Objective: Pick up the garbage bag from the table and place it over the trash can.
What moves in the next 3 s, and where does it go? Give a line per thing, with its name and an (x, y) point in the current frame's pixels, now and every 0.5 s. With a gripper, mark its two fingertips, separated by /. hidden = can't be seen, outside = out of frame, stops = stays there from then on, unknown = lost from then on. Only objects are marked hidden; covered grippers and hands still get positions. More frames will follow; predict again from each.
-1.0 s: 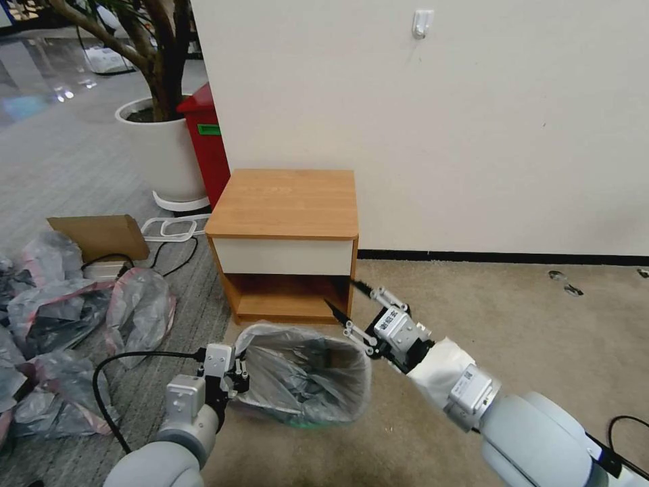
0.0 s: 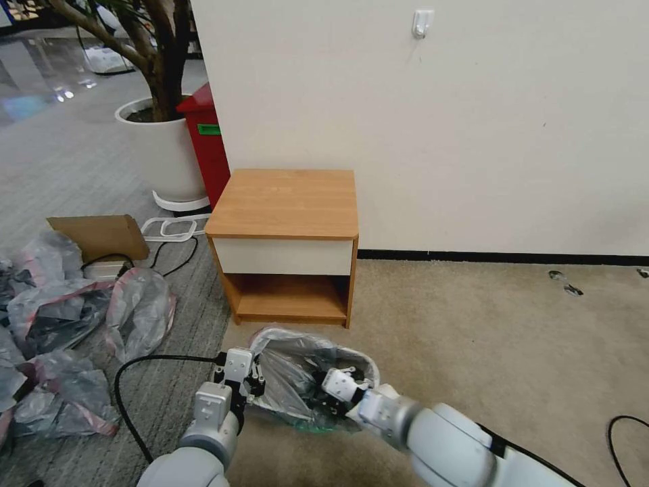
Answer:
translucent gray garbage bag: (312, 380) (317, 386) (320, 390) (322, 395) (323, 399) (321, 396) (321, 394)
green trash can: (313, 384) (318, 389) (322, 393) (324, 398) (325, 402) (323, 398) (322, 396)
robot's left gripper: (258, 344)/(258, 344) (265, 348)/(265, 348) (259, 344)/(259, 344) (260, 351)/(261, 351) (275, 372)/(275, 372) (269, 375)/(279, 374) (247, 366)/(279, 362)
robot's right gripper: (317, 374)/(317, 374) (306, 377)/(306, 377) (308, 376)/(307, 376) (323, 329)/(322, 330) (347, 310)/(321, 327) (356, 308)/(312, 337) (370, 300)/(324, 323)

